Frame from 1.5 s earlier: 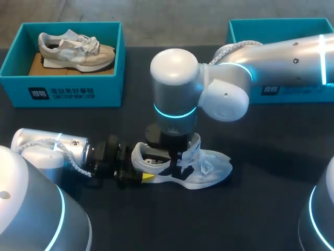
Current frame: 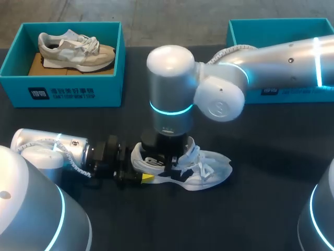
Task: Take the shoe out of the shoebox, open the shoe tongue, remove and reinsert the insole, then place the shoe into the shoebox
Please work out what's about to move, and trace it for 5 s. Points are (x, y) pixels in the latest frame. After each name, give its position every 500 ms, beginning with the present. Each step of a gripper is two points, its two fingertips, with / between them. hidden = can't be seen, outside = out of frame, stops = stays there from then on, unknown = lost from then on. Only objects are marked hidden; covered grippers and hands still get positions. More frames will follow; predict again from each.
black insole: (183, 168) (183, 165) (183, 163) stops
robot's right gripper: (174, 174)/(174, 172) (172, 167)/(173, 165) (176, 161)/(176, 159) (181, 157)/(181, 155) (180, 160)/(184, 147) (175, 155)/(178, 143) (169, 149)/(171, 139) (164, 151)/(166, 141) (163, 153)/(165, 144) (164, 156)/(166, 148) (162, 156)/(164, 149)

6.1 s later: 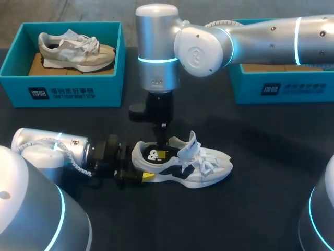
black insole: (183, 161) (182, 161) (181, 161) (180, 158) (178, 155) (174, 149) (172, 144) (166, 139) (161, 131) (160, 120) (160, 114)
robot's right gripper: (162, 158)/(163, 154) (163, 158)/(163, 157) (160, 156)/(160, 155) (159, 150)/(159, 149) (158, 145)/(158, 145) (159, 137)/(159, 136) (159, 129)/(159, 128) (151, 125)/(151, 124) (145, 115)/(145, 114) (145, 103)/(145, 102) (145, 100)/(145, 100)

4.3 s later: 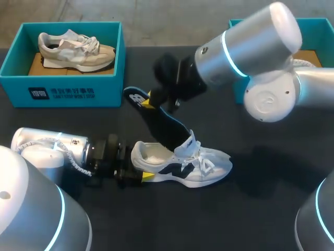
black insole: (159, 121) (160, 119) (159, 100) (160, 81) (167, 71) (176, 62) (185, 53) (208, 50) (230, 56) (231, 60) (239, 69)
robot's right gripper: (144, 104)/(144, 103) (146, 103)/(146, 102) (143, 79)/(143, 78) (147, 60)/(147, 59) (160, 56)/(160, 56) (169, 37)/(169, 37) (183, 23)/(183, 23) (210, 18)/(210, 18) (233, 18)/(233, 18) (237, 22)/(237, 22) (238, 41)/(238, 41)

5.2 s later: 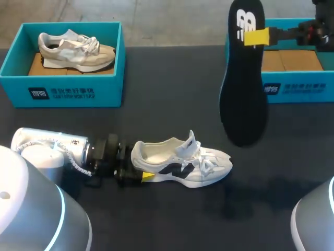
black insole: (244, 74) (255, 71) (262, 80) (259, 84) (258, 83) (256, 85) stops
robot's left gripper: (155, 154)/(154, 174) (155, 154)/(154, 174) (155, 154)/(154, 174) (155, 154)/(154, 174) (155, 154)/(154, 174) (155, 154)/(154, 174) (154, 152)/(152, 174) (148, 148)/(146, 171) (140, 145)/(137, 168) (137, 132)/(131, 154) (141, 119)/(133, 140)
robot's right gripper: (245, 40)/(245, 40) (257, 36)/(256, 36) (262, 46)/(262, 46) (258, 52)/(258, 52) (257, 49)/(257, 49) (256, 52)/(256, 52) stops

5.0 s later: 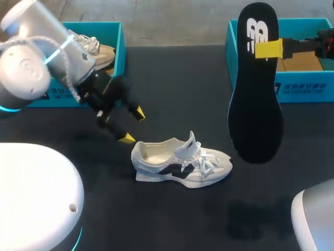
robot's left gripper: (141, 119)/(133, 140) (152, 119)/(143, 139) (159, 124)/(150, 145) (161, 127)/(153, 148) (146, 133)/(137, 154) (144, 133)/(134, 156) (157, 128)/(148, 150) (167, 131)/(159, 153) (171, 137)/(163, 159) (173, 140)/(167, 158) (173, 146)/(171, 154)

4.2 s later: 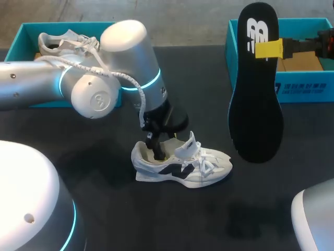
white sneaker with black logo: (182, 164) (182, 163) (182, 163) (179, 161) (168, 155) (163, 155) (165, 163) (167, 171) (166, 179) (168, 185) (170, 187)
robot's left gripper: (172, 139)/(165, 160) (174, 142)/(169, 156) (172, 150)/(172, 151) (174, 146)/(173, 147) (164, 137)/(163, 138) (163, 133)/(162, 134) (169, 138)/(167, 138) (172, 151)/(170, 151) (174, 163)/(172, 163) (176, 169)/(175, 169) (182, 171)/(180, 171)

